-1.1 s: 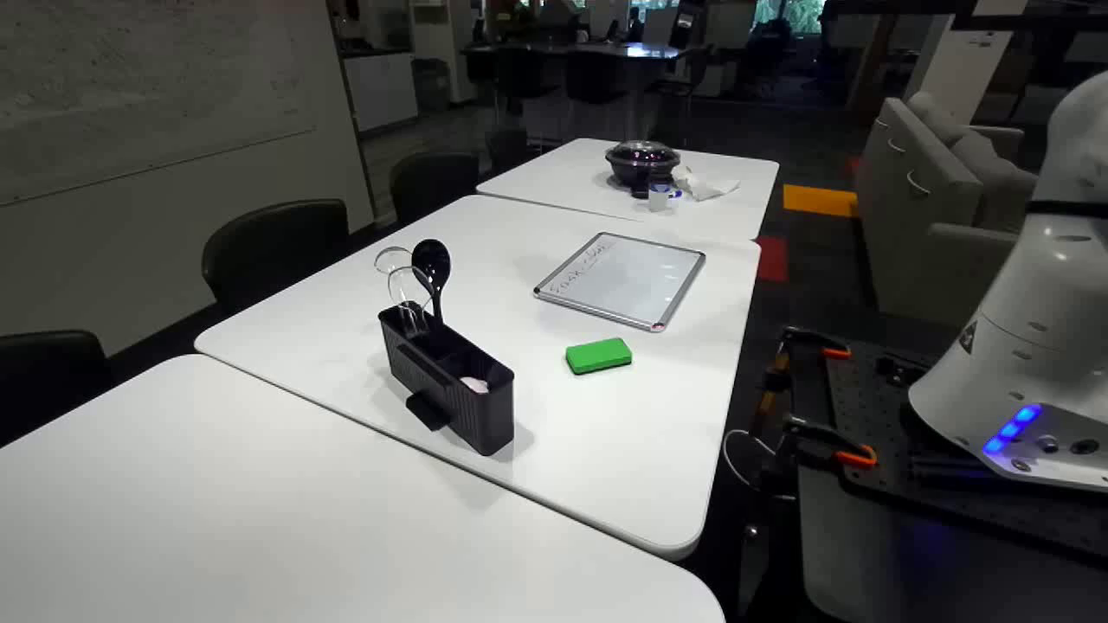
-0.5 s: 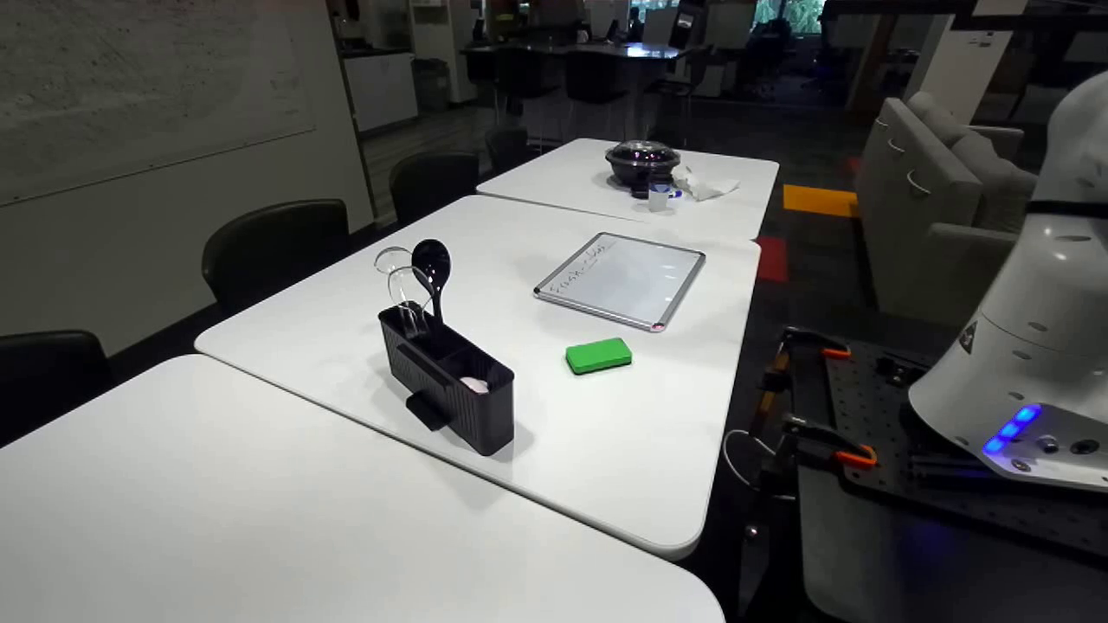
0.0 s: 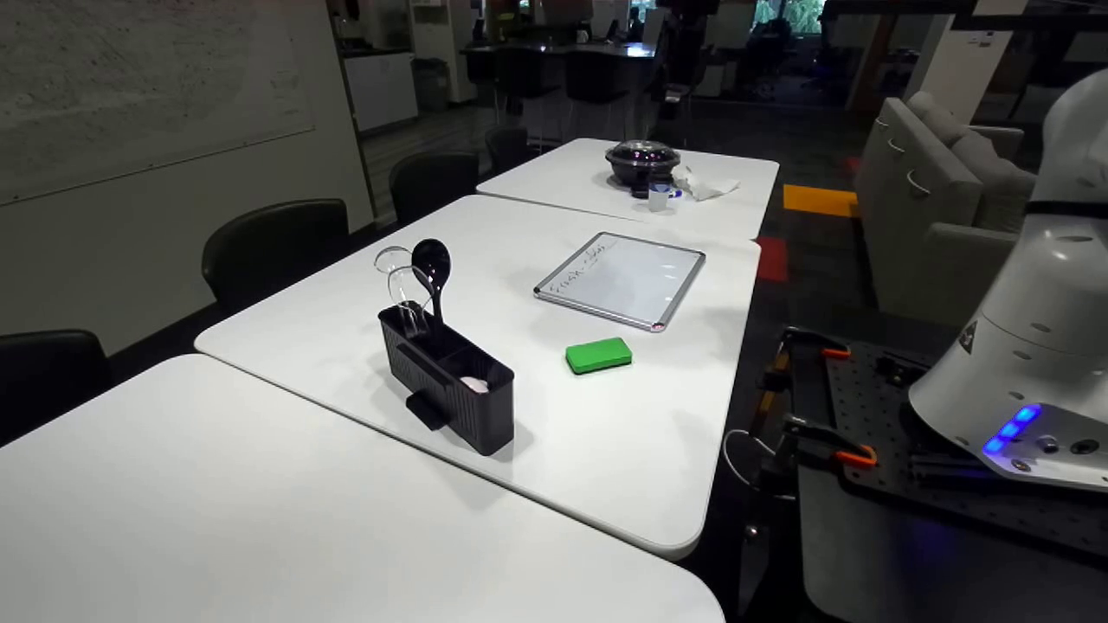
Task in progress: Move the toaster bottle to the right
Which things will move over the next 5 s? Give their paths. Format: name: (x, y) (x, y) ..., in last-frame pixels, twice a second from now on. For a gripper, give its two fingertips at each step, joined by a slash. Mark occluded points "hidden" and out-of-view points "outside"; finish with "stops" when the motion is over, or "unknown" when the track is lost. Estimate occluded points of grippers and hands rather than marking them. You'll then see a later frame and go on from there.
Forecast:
green whiteboard eraser: (599, 356) (599, 356) (599, 356) (599, 356) (599, 356) (598, 355) (602, 339) (615, 302) (652, 269) (689, 236) (720, 205)
gripper: (654, 103)/(662, 121) (636, 242)/(653, 270) (631, 256)/(650, 285) (596, 299)/(620, 332) (595, 326)/(614, 360) (589, 332)/(605, 365) (587, 342)/(596, 363) (612, 288)/(614, 307) (686, 213)/(680, 230) (721, 204)/(710, 219) (723, 194)/(710, 208)

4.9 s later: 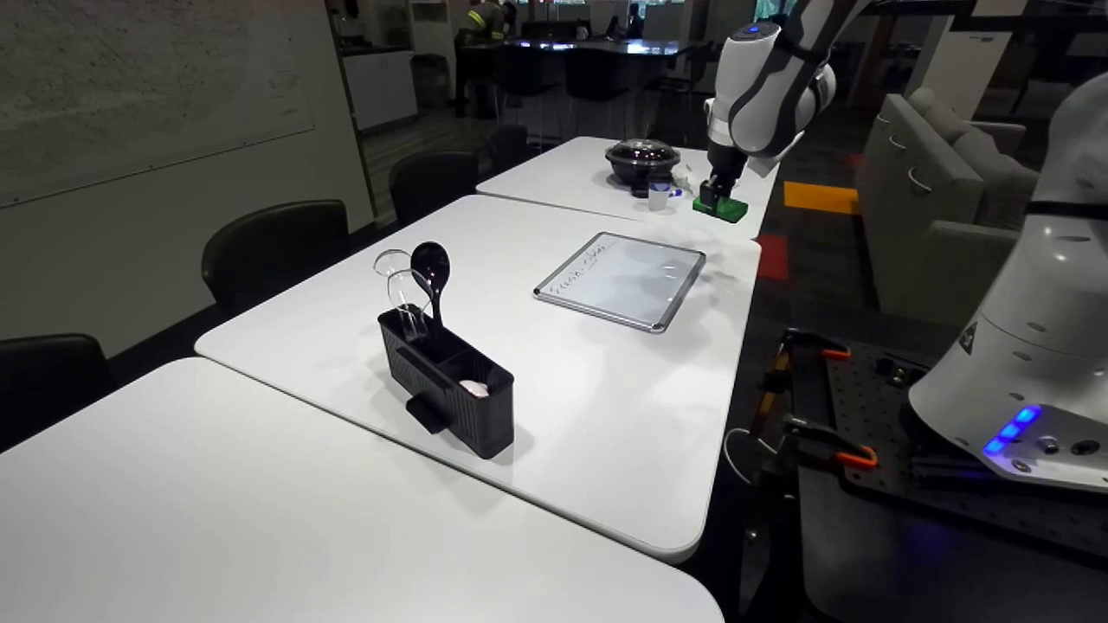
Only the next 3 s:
green whiteboard eraser: (720, 208) (708, 201) (687, 221) (679, 235) stops
gripper: (722, 198)/(710, 212) (712, 188)/(700, 200) (691, 210)/(681, 221) (686, 210)/(671, 226) (687, 185)/(668, 204) (701, 145)/(677, 166) (704, 125)/(676, 148)

